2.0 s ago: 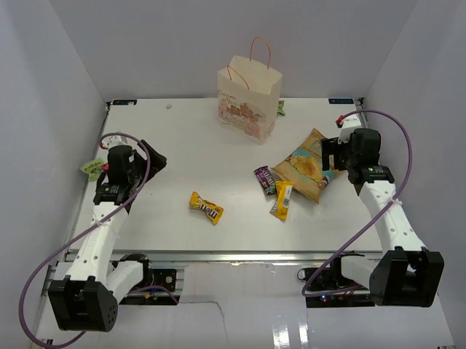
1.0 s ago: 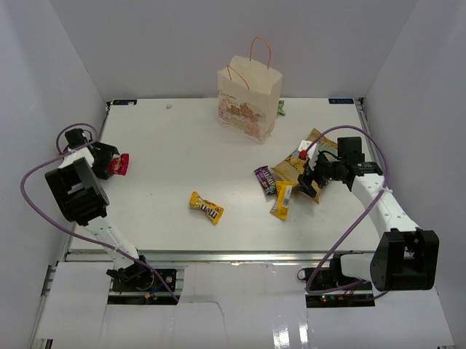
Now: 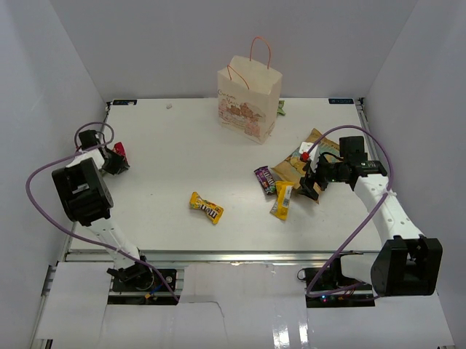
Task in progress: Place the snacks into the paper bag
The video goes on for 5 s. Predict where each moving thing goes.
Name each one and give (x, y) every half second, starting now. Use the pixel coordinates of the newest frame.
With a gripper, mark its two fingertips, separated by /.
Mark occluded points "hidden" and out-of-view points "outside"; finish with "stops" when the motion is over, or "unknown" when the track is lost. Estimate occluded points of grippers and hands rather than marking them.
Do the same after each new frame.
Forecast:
red snack packet: (115, 156) (115, 156) (117, 155) (126, 151) (148, 151) (192, 162) (234, 169) (241, 168) (249, 162) (260, 124) (260, 87)
robot's left gripper: (126, 168)/(127, 165) (102, 143)/(122, 134) (106, 154)/(124, 151) (121, 153)/(125, 152) (144, 153)/(148, 152) (189, 161)/(191, 161) (231, 169)/(233, 168) (237, 169)/(239, 168) (231, 158)/(243, 157) (196, 154)/(211, 147) (188, 197)/(200, 178)
robot's right gripper: (296, 191)/(303, 170) (296, 191)/(303, 170) (295, 192)/(302, 172) (294, 188)/(301, 168) (292, 188)/(299, 168) (274, 179)/(284, 164) (242, 158)/(257, 155) (243, 163)/(248, 162) (250, 159)/(250, 159) (288, 82)/(288, 82) (278, 56)/(278, 56)

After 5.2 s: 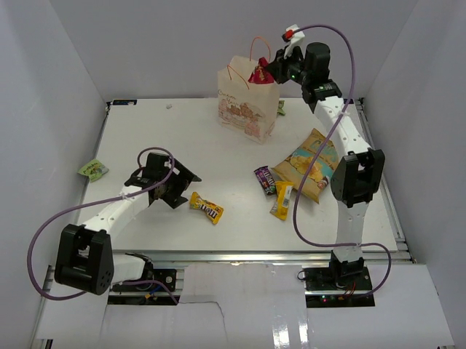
light green snack packet: (93, 169) (93, 169) hidden hidden hidden (149, 163) (228, 172) (247, 190) (247, 190) (253, 155) (267, 62)
robot's left gripper: (187, 198)/(200, 180) (131, 176)/(149, 162) (90, 171)/(108, 159) (87, 172)/(104, 162) (98, 169)/(105, 165) (148, 164)/(150, 162) (227, 173)/(228, 172) (248, 189)/(249, 189) (248, 190)/(249, 188) (215, 162)/(222, 160) (184, 181)/(198, 172)
robot's right gripper: (267, 66)/(268, 65) (271, 92)/(287, 75) (276, 155)/(286, 137) (279, 157)/(289, 140) (280, 155)/(291, 138) (277, 166)/(284, 147) (265, 184)/(259, 159) (257, 191)/(243, 171) (250, 188)/(250, 187) (255, 174)/(255, 173) (274, 55)/(275, 55)

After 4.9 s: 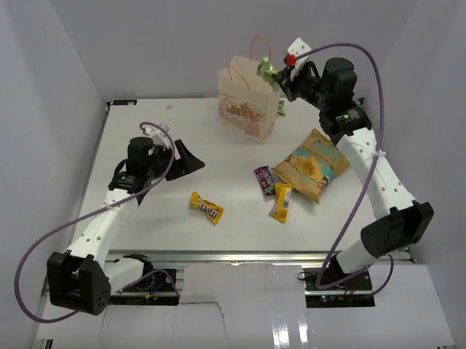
light green snack packet: (269, 74) (265, 51) hidden hidden hidden hidden hidden hidden hidden hidden hidden
yellow M&M's packet: (206, 208) (206, 208) (206, 208) (214, 199) (233, 181) (243, 173) (244, 170) (258, 80) (258, 69) hidden hidden
robot's left gripper: (189, 169)/(203, 163) (185, 190)/(197, 176) (192, 213)/(206, 197) (203, 205)/(207, 201) (232, 178)/(236, 175) (242, 173)/(246, 170) (238, 166)/(248, 160) (200, 149)/(216, 144) (201, 170)/(216, 164) (208, 171)/(221, 166) (216, 181)/(229, 174)
robot's right gripper: (273, 75)/(273, 75) (258, 68)/(264, 65) (276, 93)/(295, 76) (278, 164)/(284, 143) (249, 199)/(258, 185) (236, 187)/(248, 183) (239, 180)/(241, 179) (254, 92)/(257, 89) (257, 76)/(260, 74) (254, 81)/(272, 64) (275, 178)/(283, 168)

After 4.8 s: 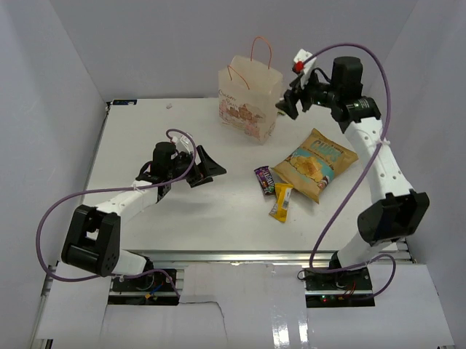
yellow packet with white label: (281, 202) (281, 202) (281, 202) (281, 197) (280, 165) (271, 93) hidden hidden hidden hidden hidden
robot's left gripper: (213, 178)/(226, 171) (222, 184)/(235, 177) (225, 186)/(239, 179) (225, 186)/(239, 179) (225, 184)/(238, 178) (224, 179)/(238, 174) (223, 178)/(237, 174) (221, 178)/(235, 175) (219, 179)/(234, 175) stops
robot's right gripper: (274, 106)/(287, 87) (278, 209)/(294, 200) (275, 199)/(291, 199) (280, 197)/(282, 197) (277, 151)/(277, 150) (269, 52)/(269, 52) (258, 62)/(272, 53) (277, 84)/(293, 63) (286, 201)/(297, 181) (297, 189)/(310, 171) (306, 187)/(310, 182)

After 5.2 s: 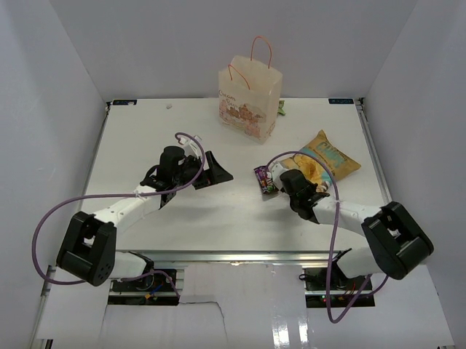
large tan chips bag: (319, 164) (300, 148) (291, 101) (281, 56) (264, 50) (264, 58) (260, 60) (243, 84) stops
robot's left gripper: (218, 181)/(232, 177) (218, 180)/(232, 176) (218, 179)/(232, 176) (219, 179)/(233, 175) (220, 178)/(234, 175) (220, 180)/(234, 176) (220, 179)/(234, 176) (220, 179)/(234, 175) (234, 173)/(249, 168) (255, 181)/(272, 176) (260, 180)/(263, 179)
robot's right gripper: (308, 183)/(309, 182) (311, 150)/(311, 150) (311, 110)/(311, 110) (306, 56)/(306, 56) (284, 55)/(284, 55) (280, 65)/(280, 65) (275, 68)/(276, 68) (271, 67)/(278, 66) (274, 101)/(284, 93) (308, 177)/(319, 171) (308, 179)/(319, 173)

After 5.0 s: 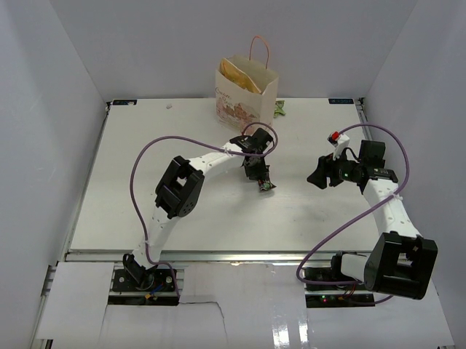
purple M&M's packet: (264, 178) (265, 138) (261, 154) (260, 157) (260, 157) (258, 162) (270, 149) (265, 70) hidden hidden hidden
robot's left gripper: (260, 180)/(263, 179) (259, 148)/(262, 149) (247, 64)/(250, 63) (226, 131)/(246, 132) (200, 171)/(220, 171) (199, 173)/(219, 171) (202, 171)/(221, 170) (205, 171)/(224, 171) stops
robot's right gripper: (308, 179)/(318, 173) (307, 177)/(318, 171) (307, 175)/(317, 169) (275, 176)/(289, 173) (254, 143)/(273, 145) (262, 154)/(267, 155) (272, 140)/(273, 140) (270, 45)/(271, 44) (256, 52)/(257, 52) (259, 46)/(260, 46) (252, 54)/(253, 54)

